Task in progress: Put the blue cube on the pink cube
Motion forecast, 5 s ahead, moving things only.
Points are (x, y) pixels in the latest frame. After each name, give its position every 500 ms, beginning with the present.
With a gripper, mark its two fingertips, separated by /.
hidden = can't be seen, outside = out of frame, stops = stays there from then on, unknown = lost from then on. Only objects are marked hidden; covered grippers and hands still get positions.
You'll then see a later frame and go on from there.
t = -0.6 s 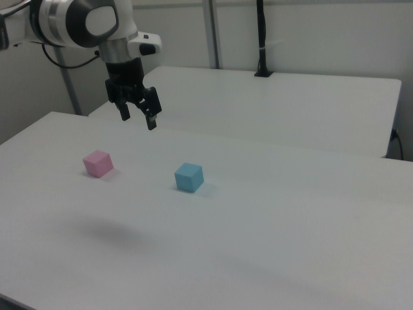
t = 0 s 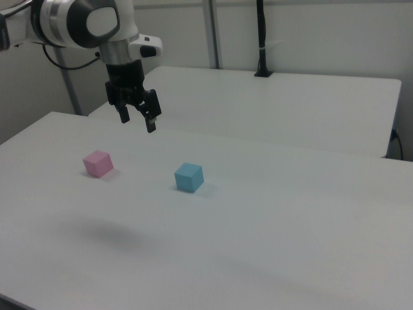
blue cube: (189, 178) (189, 178) (189, 178) (189, 178) (189, 176) (188, 174) (188, 174) (187, 173) (183, 171) (157, 163) (125, 152)
gripper: (152, 131)/(128, 122) (154, 132)/(131, 123) (176, 143)/(152, 136) (195, 170)/(171, 165) (194, 177)/(171, 172) (193, 176)/(177, 173) (194, 170)/(172, 167) (196, 175)/(174, 171) (193, 178)/(179, 175) (149, 151)/(136, 149) (116, 143)/(103, 141)

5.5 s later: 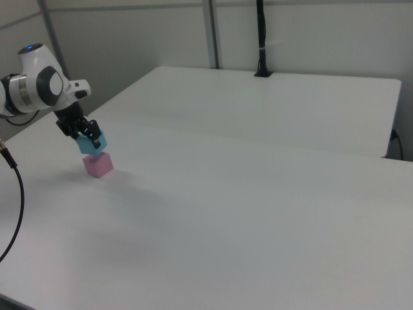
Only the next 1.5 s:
gripper: (98, 147)/(83, 145) (100, 144)/(80, 142) (100, 119)/(76, 120) (149, 118)/(120, 115)

